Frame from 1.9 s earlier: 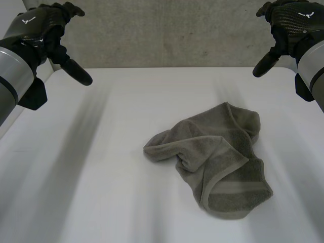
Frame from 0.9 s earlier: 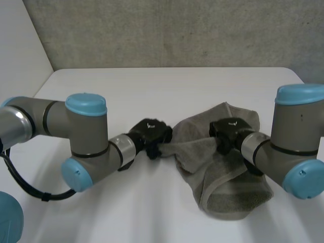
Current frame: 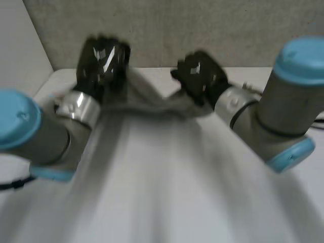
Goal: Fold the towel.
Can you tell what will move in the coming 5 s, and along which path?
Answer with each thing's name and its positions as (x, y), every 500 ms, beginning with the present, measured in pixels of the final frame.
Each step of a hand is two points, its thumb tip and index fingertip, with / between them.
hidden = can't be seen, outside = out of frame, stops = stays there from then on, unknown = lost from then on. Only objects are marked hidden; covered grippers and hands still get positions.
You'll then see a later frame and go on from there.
grey towel: (139, 96) (129, 133) (140, 142) (140, 142) (140, 142) (139, 143) (138, 144) (137, 145) (138, 146) (138, 144) (138, 141)
left robot hand: (116, 90)/(125, 73) (120, 158)/(136, 109) (87, 143)/(97, 101) (84, 149)/(96, 117) (81, 155)/(96, 131) (78, 158)/(94, 135) (74, 162)/(90, 138) (70, 166)/(86, 139) (69, 154)/(80, 138) (63, 148)/(73, 133) (56, 144)/(65, 128)
right robot hand: (195, 100)/(175, 76) (202, 143)/(187, 126) (228, 150)/(218, 134) (227, 154)/(217, 138) (226, 157)/(216, 141) (226, 158)/(216, 141) (226, 158)/(216, 142) (226, 158)/(216, 142) (227, 156)/(217, 140) (232, 148)/(221, 131) (239, 138)/(227, 120)

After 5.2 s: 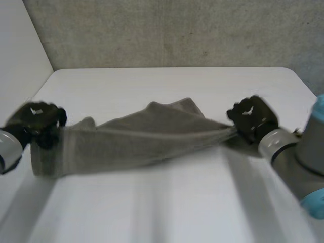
grey towel: (138, 140) (151, 132) (157, 143) (152, 140) (152, 140) (154, 142) (168, 144) (195, 145) (174, 146) (169, 145) (159, 145)
left robot hand: (53, 143)/(62, 126) (57, 114)/(62, 98) (69, 126)/(74, 110) (67, 125)/(70, 109) (67, 137)/(73, 117) (68, 163)/(80, 128) (71, 176)/(85, 131) (78, 153)/(89, 102) (104, 141)/(116, 90) (124, 143)/(139, 93) (124, 133)/(136, 81)
right robot hand: (241, 134)/(230, 116) (254, 107)/(238, 91) (233, 112)/(217, 101) (218, 111)/(203, 100) (220, 121)/(205, 107) (241, 143)/(227, 121) (271, 141)/(261, 123) (253, 130)/(241, 110) (182, 156)/(168, 135) (197, 167)/(183, 148) (161, 160)/(145, 134)

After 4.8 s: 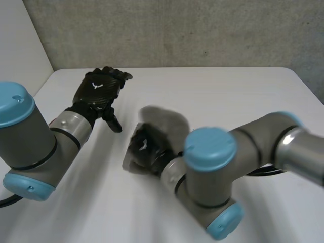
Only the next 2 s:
grey towel: (159, 143) (159, 149) (157, 149) (156, 149) (154, 148)
left robot hand: (118, 130)/(131, 77) (133, 137)/(144, 87) (137, 155)/(144, 108) (137, 163)/(143, 117) (134, 159)/(141, 111)
right robot hand: (144, 166)/(131, 151) (187, 151)/(166, 108) (180, 163)/(168, 122) (179, 163)/(172, 121) (184, 151)/(176, 108)

